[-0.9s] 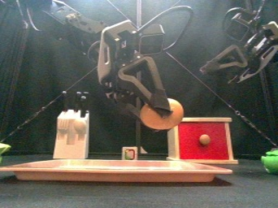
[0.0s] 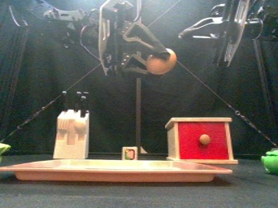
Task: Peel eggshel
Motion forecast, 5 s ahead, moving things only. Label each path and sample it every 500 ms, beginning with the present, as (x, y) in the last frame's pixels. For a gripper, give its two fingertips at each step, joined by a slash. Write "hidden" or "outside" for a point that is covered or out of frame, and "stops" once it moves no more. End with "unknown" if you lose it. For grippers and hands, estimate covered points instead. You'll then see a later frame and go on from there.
tan toy egg: (161, 62) (145, 73) (137, 76) (137, 75) (140, 77) stops
orange-brown eggshell half: (167, 58) (151, 69) (143, 73) (143, 72) (146, 73) stops
robot's left gripper: (160, 72)/(167, 52) (150, 78)/(150, 67) (138, 83)/(136, 74) (141, 80)/(140, 70) (145, 83)/(143, 73) (145, 81)/(144, 71) (143, 79)/(141, 69) (144, 74)/(142, 64) (144, 78)/(143, 67) stops
robot's right gripper: (186, 32)/(186, 33) (180, 59)/(180, 60) (161, 61)/(164, 71) (149, 50)/(159, 82) (143, 52)/(152, 84) (142, 53)/(152, 85) (144, 54)/(154, 87) (143, 56)/(153, 88) (142, 53)/(151, 84) (142, 52)/(150, 84) (142, 55)/(150, 84)

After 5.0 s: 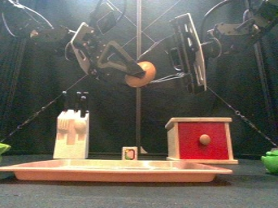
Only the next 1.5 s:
tan toy egg: (140, 75) (139, 76) (137, 78) (136, 79)
robot's left gripper: (144, 79)/(143, 69) (143, 82)/(142, 72) (142, 83)/(140, 74) (138, 83)/(136, 74)
robot's right gripper: (142, 55)/(150, 84) (142, 56)/(150, 85) (143, 56)/(151, 85) (151, 55)/(158, 83)

